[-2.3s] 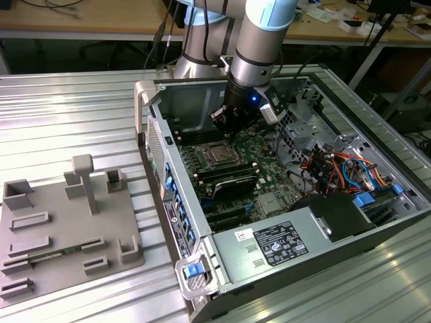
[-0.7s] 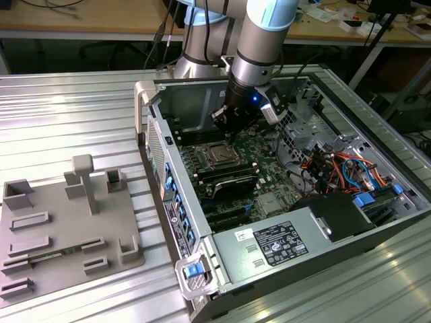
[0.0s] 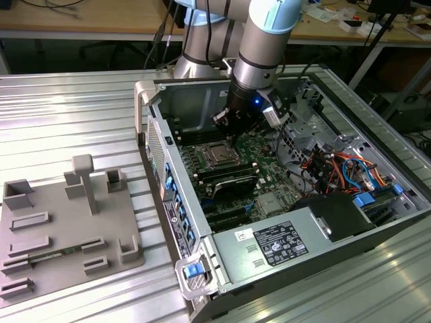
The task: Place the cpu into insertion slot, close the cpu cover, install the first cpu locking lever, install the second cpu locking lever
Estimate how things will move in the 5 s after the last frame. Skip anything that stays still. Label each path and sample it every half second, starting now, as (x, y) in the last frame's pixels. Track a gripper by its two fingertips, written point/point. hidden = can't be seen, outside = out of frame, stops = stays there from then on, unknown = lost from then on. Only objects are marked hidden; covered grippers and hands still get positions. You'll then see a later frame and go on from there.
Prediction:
gripper: (233, 141)/(233, 141) (235, 141)/(235, 141) (236, 140)/(236, 140) (239, 144)/(239, 144) (242, 149)/(241, 149) (244, 153)/(244, 153) (237, 154)/(237, 154) (228, 157)/(228, 157) (220, 159)/(220, 159) (216, 162)/(216, 162) (216, 164)/(215, 164)

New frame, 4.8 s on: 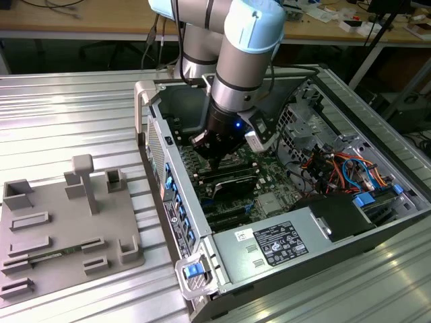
gripper: (216, 163)/(216, 163) (215, 163)/(214, 163) (213, 163)/(213, 163) (212, 164)/(212, 164) (212, 164)/(212, 164) (211, 163)/(211, 163) (211, 163)/(211, 163) (211, 163)/(211, 163) (211, 160)/(211, 160) (211, 155)/(211, 155) (213, 149)/(212, 149)

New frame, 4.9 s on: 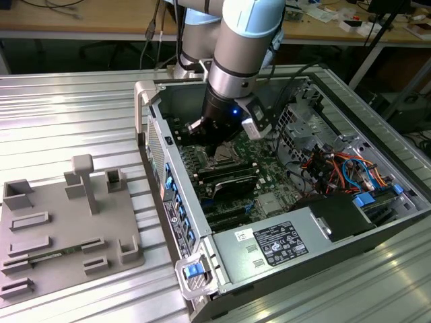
gripper: (212, 151)/(212, 151) (217, 147)/(217, 147) (225, 145)/(225, 145) (228, 146)/(228, 146) (231, 150)/(231, 150) (232, 153)/(232, 153) (228, 155)/(228, 155) (223, 157)/(223, 157) (220, 160)/(220, 160) (218, 161)/(218, 161) (216, 161)/(216, 161)

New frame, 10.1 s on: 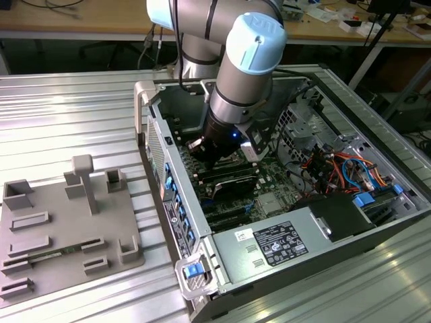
gripper: (211, 164)/(211, 164) (211, 164)/(211, 165) (211, 163)/(211, 163) (212, 162)/(212, 162) (212, 162)/(211, 162) (211, 161)/(211, 161) (213, 155)/(213, 156) (217, 152)/(216, 152) (220, 149)/(219, 149) (225, 145)/(224, 145) (227, 146)/(227, 146)

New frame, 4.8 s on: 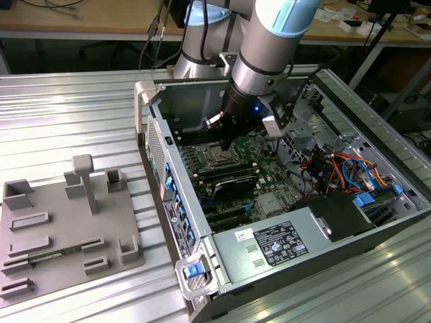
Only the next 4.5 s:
gripper: (226, 144)/(226, 144) (229, 150)/(229, 150) (229, 150)/(229, 150) (229, 153)/(229, 153) (216, 162)/(216, 162) (215, 162)/(214, 162) (213, 163)/(213, 163) stops

